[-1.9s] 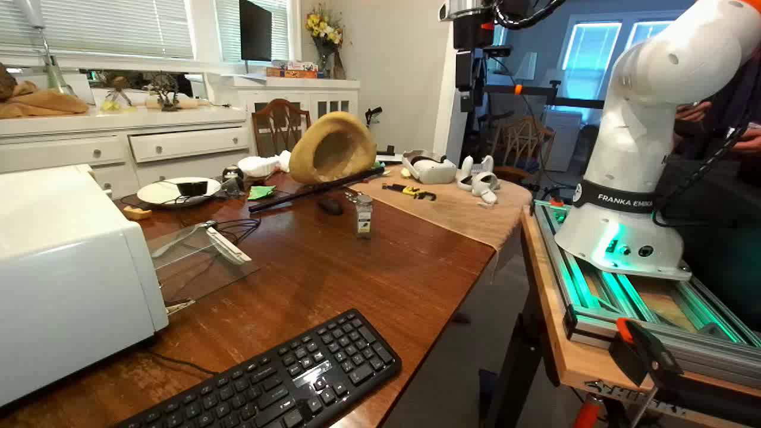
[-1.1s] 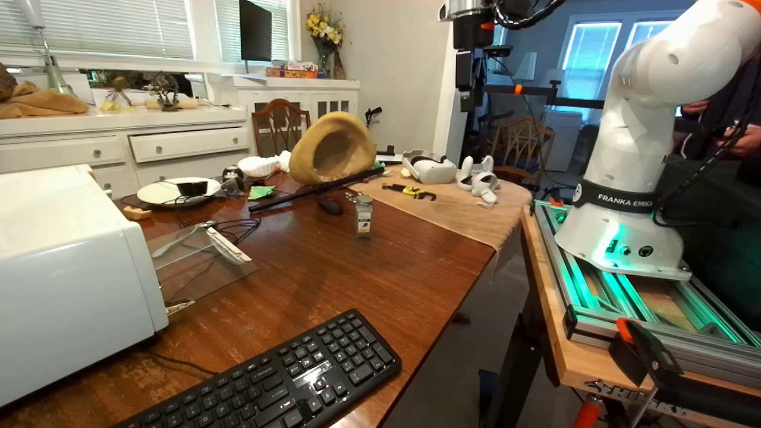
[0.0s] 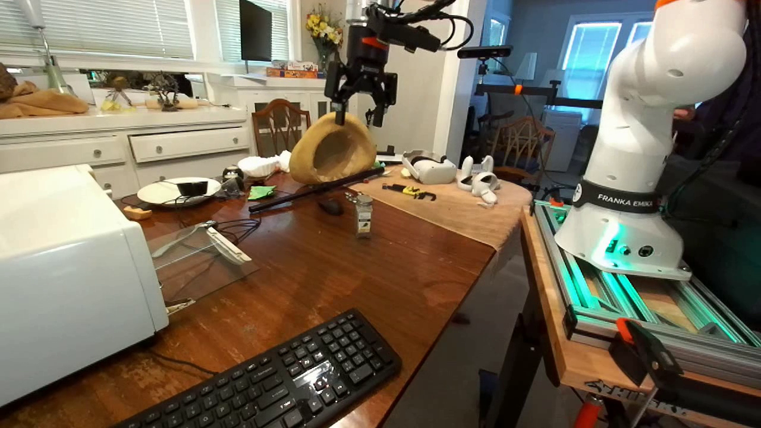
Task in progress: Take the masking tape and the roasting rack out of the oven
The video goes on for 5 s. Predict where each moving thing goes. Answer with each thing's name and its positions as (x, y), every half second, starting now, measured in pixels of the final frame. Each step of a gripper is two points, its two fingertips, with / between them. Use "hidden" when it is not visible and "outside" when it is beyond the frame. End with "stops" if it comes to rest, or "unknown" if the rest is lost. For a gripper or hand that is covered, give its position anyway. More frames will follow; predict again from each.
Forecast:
gripper: (376, 127)/(342, 126) (367, 131)/(331, 130) (352, 131)/(318, 130) (271, 153)/(238, 147) (239, 207)/(205, 202) (232, 221)/(191, 215) (195, 247)/(146, 238) (176, 257)/(123, 247) (159, 263)/(133, 258) (150, 253)/(150, 253) (170, 231)/(169, 231)

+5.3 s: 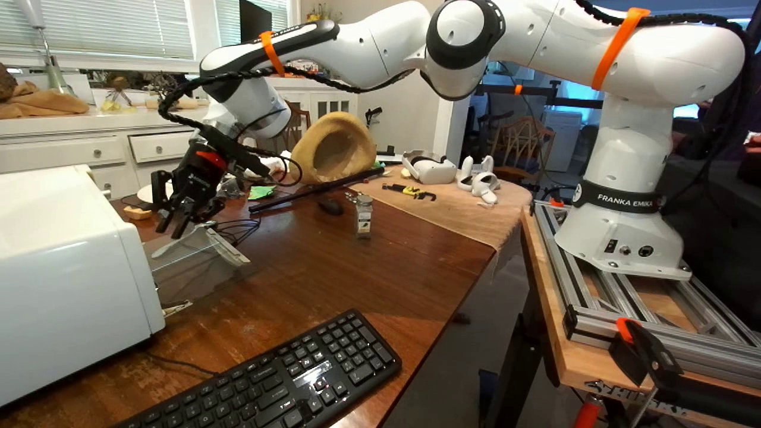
blue masking tape roll: hidden hidden hidden hidden hidden hidden hidden hidden (141, 237) (170, 211) (228, 193)
gripper: (176, 239)/(164, 234) (192, 261)/(150, 248) (184, 272)/(133, 262) (162, 274)/(138, 270) (167, 272)/(136, 267) (178, 265)/(126, 256) (166, 274)/(127, 269) (147, 271)/(127, 269) (154, 248)/(142, 247) (199, 206)/(190, 204) (249, 194)/(242, 191)

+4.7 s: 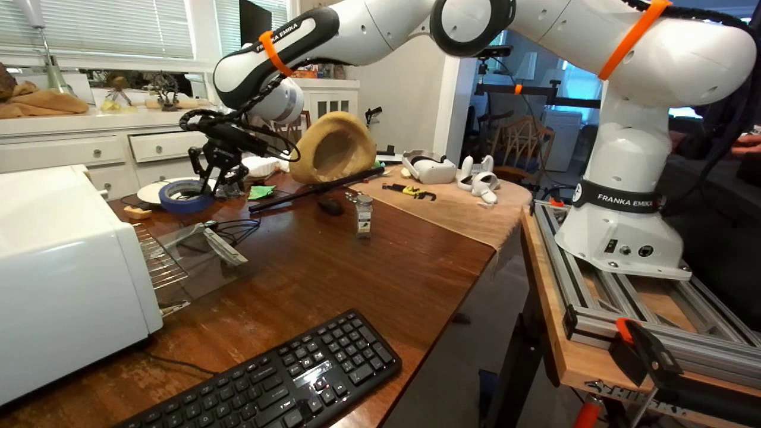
blue masking tape roll: (185, 196) (249, 192) (272, 191) (283, 190) stops
wire roasting rack: (138, 264) (138, 264) (138, 264) (138, 264) (138, 264) (138, 264) (138, 264) (138, 264) (138, 264) (143, 262) (159, 256)
gripper: (212, 196)/(204, 194) (269, 194)/(263, 191) (295, 185)/(290, 181) (276, 196)/(256, 183) (237, 221)/(197, 204) (219, 241)/(170, 229) (219, 244)/(171, 245) (197, 238)/(146, 238) (204, 250)/(167, 253) (198, 251)/(169, 253) (196, 246)/(192, 246)

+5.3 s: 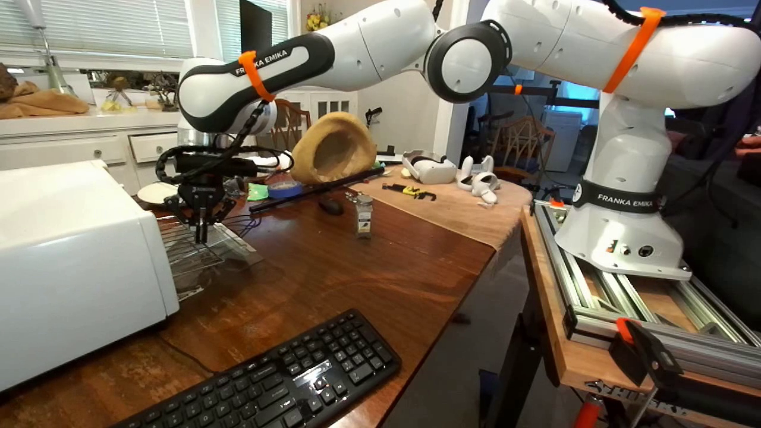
wire roasting rack: (170, 250) (179, 245) (189, 241) (201, 239) stops
gripper: (205, 240)/(201, 240) (214, 230)/(210, 231) (225, 230)/(222, 230) (245, 228)/(241, 228) (264, 214)/(252, 215) (256, 212)/(219, 212) (227, 225)/(180, 220) (203, 245)/(178, 240) (191, 246)/(166, 240) (192, 248)/(163, 241) (176, 249)/(175, 249)

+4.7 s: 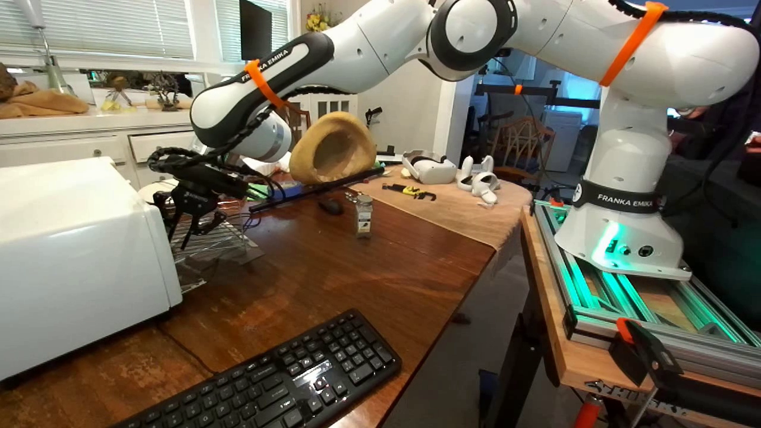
wire roasting rack: (200, 235) (200, 238) (207, 236) (213, 233) (215, 229) (215, 229) (215, 229) (215, 229) (215, 229) (213, 230) (205, 233)
gripper: (183, 248)/(169, 244) (177, 251)/(177, 251) (225, 253)/(224, 253) (264, 241)/(263, 241) (271, 231)/(271, 231) (261, 231)/(242, 236) (233, 221)/(187, 220) (224, 228)/(178, 220) (216, 233)/(171, 223) (209, 247)/(167, 233) (192, 253)/(164, 243)

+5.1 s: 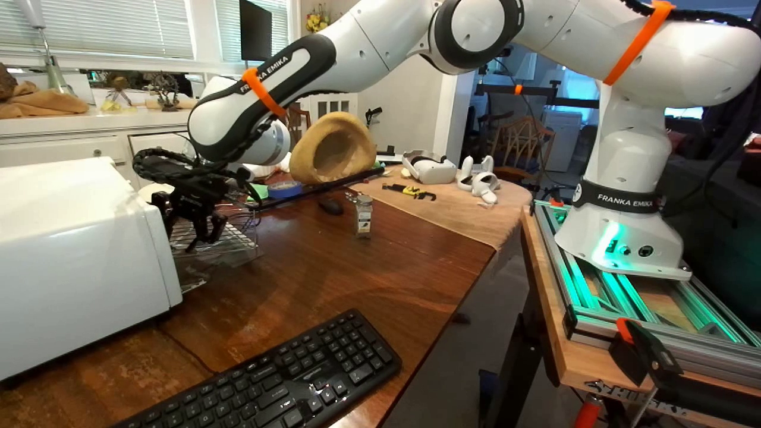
wire roasting rack: (203, 233) (191, 239) (197, 238) (198, 238) (196, 239) (197, 240) (200, 239) (205, 237) (211, 234) (219, 231) (224, 229)
gripper: (189, 253)/(165, 245) (172, 249)/(169, 248) (183, 253)/(182, 253) (233, 242)/(232, 242) (262, 241)/(238, 244) (271, 239)/(237, 245) (264, 244)/(255, 246) (276, 233)/(276, 233) (288, 225)/(287, 225) (291, 228)/(272, 231) (288, 227)/(255, 232)

